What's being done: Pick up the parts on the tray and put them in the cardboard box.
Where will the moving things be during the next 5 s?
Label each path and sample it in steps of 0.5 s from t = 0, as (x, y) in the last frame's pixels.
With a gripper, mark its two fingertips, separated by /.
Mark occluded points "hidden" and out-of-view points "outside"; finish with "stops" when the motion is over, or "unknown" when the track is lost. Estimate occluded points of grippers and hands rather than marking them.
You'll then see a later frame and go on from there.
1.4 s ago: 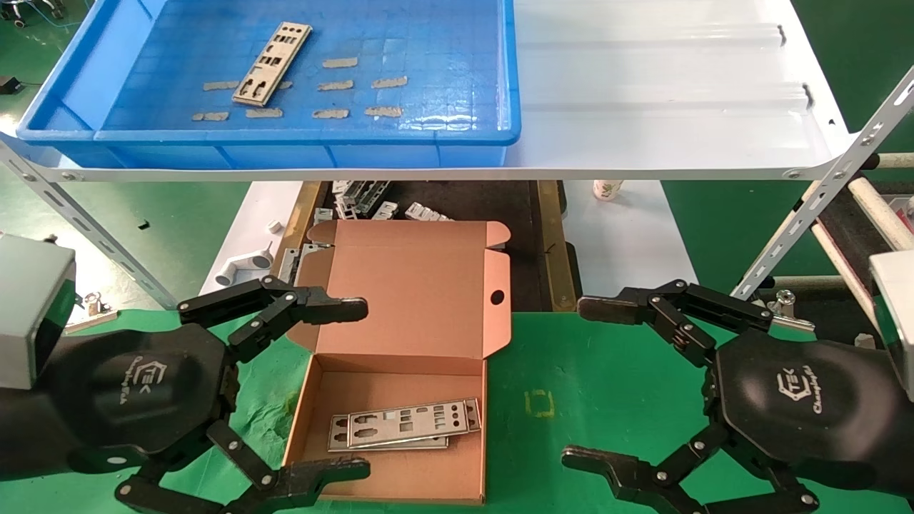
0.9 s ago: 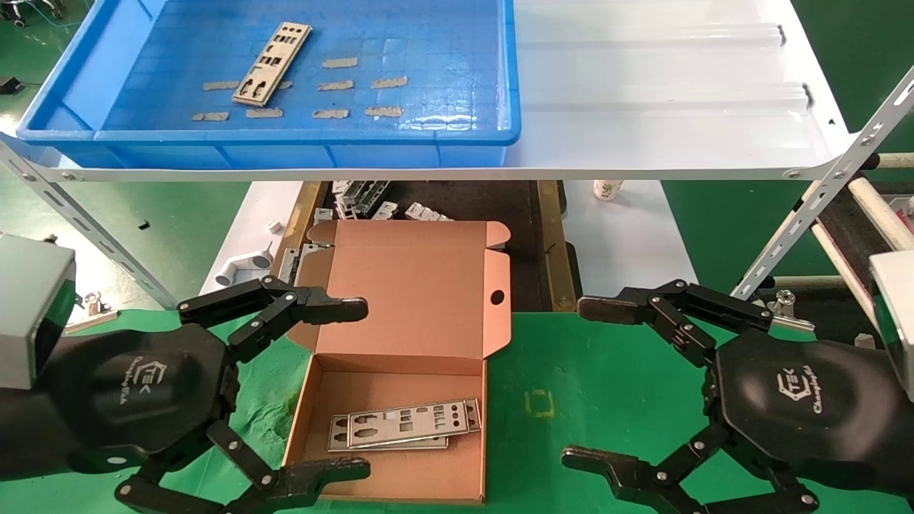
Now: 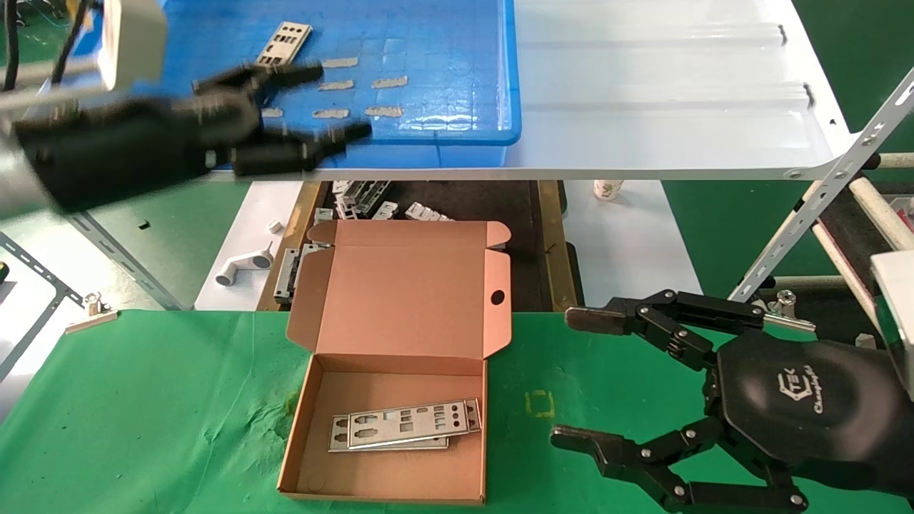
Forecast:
metal I/O shield plate: (273, 63) (273, 63) (273, 63) (273, 63) (273, 62) (276, 59) (268, 22) (333, 16) (399, 121) (403, 321) (390, 413)
left gripper: (321, 71)/(370, 130) (306, 67)/(344, 106) (291, 62)/(319, 82) (278, 60)/(297, 66) (270, 65)/(298, 71) (263, 54)/(289, 61) (253, 15)/(279, 24) (319, 3)/(341, 20) (386, 99)/(396, 142) (398, 295)/(395, 348) (391, 391)/(388, 434)
right gripper: (567, 318)/(551, 437) (560, 335)/(549, 415) (554, 351)/(547, 394) (548, 364)/(546, 377) stops

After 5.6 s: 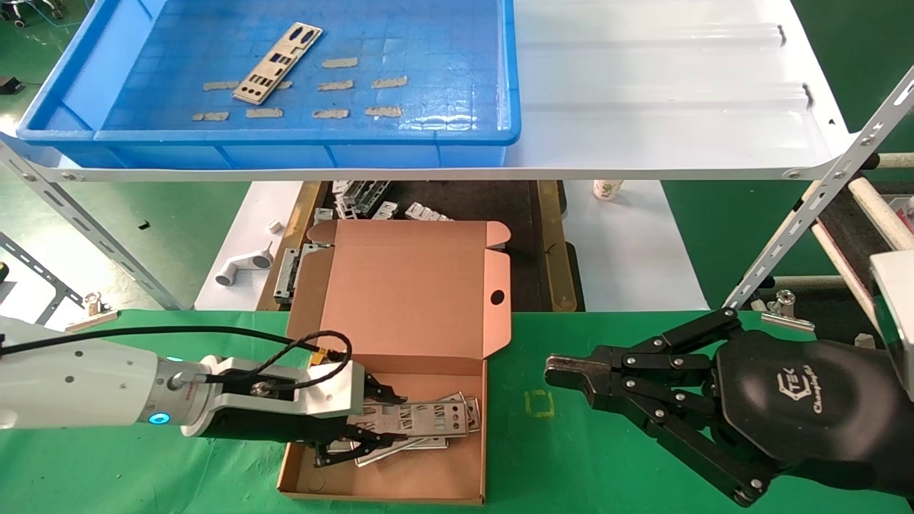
left gripper: (407, 400)/(404, 437) (407, 395)/(408, 434) (417, 404)/(414, 475) (415, 367)/(421, 462) (409, 340)/(421, 450) (390, 321)/(400, 452) (366, 310)/(367, 472) stops
right gripper: (548, 364)/(546, 377) (548, 364)/(546, 377) (550, 364)/(547, 377) (551, 348)/(544, 395) (561, 325)/(548, 425) (574, 311)/(559, 450) (579, 307)/(564, 456) stops

